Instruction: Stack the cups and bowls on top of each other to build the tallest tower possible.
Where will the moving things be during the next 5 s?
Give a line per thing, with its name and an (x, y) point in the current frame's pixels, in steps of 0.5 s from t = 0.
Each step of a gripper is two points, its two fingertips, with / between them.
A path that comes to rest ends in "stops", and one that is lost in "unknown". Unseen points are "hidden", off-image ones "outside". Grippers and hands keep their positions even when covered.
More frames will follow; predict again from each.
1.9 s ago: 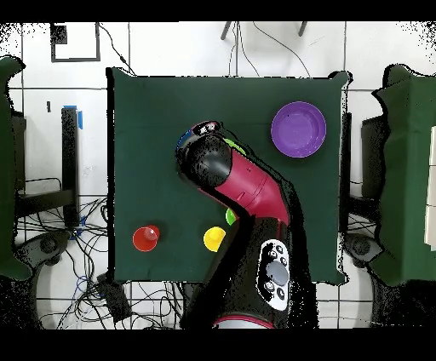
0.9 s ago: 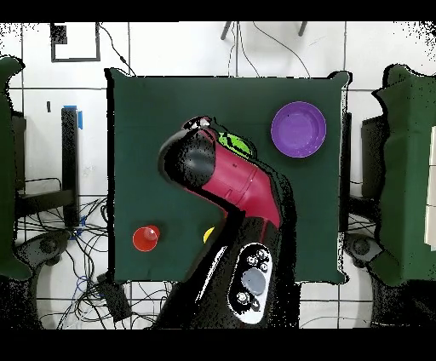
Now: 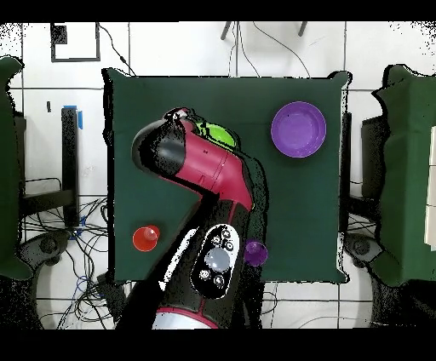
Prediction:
green bowl: (208, 153) (210, 159) (211, 163) (210, 163) (205, 160) stops
gripper: (197, 123)/(197, 123) (202, 132)/(202, 132) (204, 138)/(204, 138) (202, 135)/(202, 135) (187, 127)/(192, 135) (181, 124)/(189, 137) (179, 128)/(186, 141) (189, 126)/(196, 139) (200, 125)/(207, 140) (194, 101)/(203, 119) (254, 71)/(261, 92)

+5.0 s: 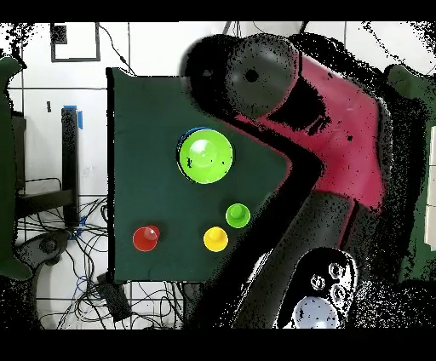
gripper: (232, 78)/(240, 98) (299, 63)/(306, 83) (301, 63)/(310, 80) (286, 64)/(295, 79) (275, 69)/(284, 82) (271, 69)/(280, 81) (270, 64)/(279, 76) (271, 64)/(282, 74) (276, 67)/(290, 74) (270, 68)/(283, 75) (265, 73)/(277, 80)

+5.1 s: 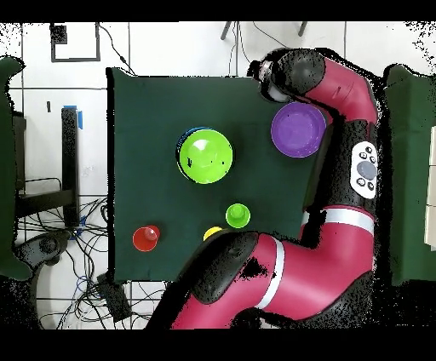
gripper: (264, 75)/(276, 82) (264, 80)/(276, 86) (267, 86)/(280, 91) (267, 88)/(280, 93) (267, 89)/(280, 94) (267, 96)/(280, 101) (267, 105)/(279, 110) (270, 114)/(282, 119) (273, 118)/(285, 122) (271, 123)/(283, 127) (269, 127)/(281, 131)

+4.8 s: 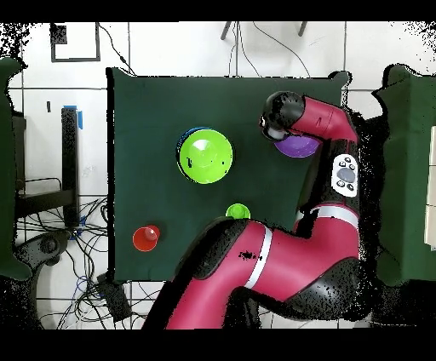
purple bowl: (298, 129) (298, 129) (298, 129) (300, 129) (301, 129) (300, 129) (296, 125) (288, 116) (280, 105) stops
gripper: (270, 125)/(282, 129) (270, 126)/(281, 130) (270, 125)/(281, 129) (280, 121)/(282, 122) (280, 121)/(282, 122) (280, 122)/(281, 122) (279, 115)/(279, 115) (271, 105)/(271, 105) (263, 87)/(263, 87) (260, 81)/(260, 81) (264, 80)/(264, 80)

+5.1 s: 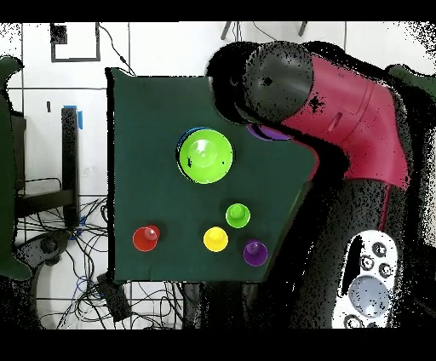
purple bowl: (278, 104) (267, 104) hidden hidden (261, 101) (255, 103) (246, 107) (232, 111) (228, 113) (231, 118) (226, 122)
gripper: (259, 77)/(259, 77) (242, 79)/(242, 79) (233, 76)/(233, 76) (230, 77)/(230, 77) (223, 76)/(223, 76) (221, 80)/(221, 80) (209, 82)/(209, 82) (198, 82)/(198, 82) (201, 86)/(201, 86) (204, 91)/(204, 91) (199, 96)/(199, 96)

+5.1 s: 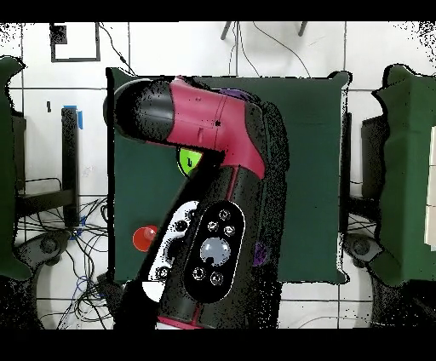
purple bowl: (225, 123) (214, 123) (214, 126) (212, 131) (206, 140) (201, 144) (199, 148) (198, 155) (200, 158) (205, 157) (206, 157)
gripper: (200, 96)/(200, 96) (190, 97)/(190, 97) (192, 98)/(192, 98) (196, 105)/(196, 105) (192, 117)/(192, 117) (187, 124)/(187, 124) (187, 131)/(187, 131) (186, 140)/(186, 140) (189, 143)/(189, 143) (195, 146)/(195, 146) (198, 146)/(198, 146)

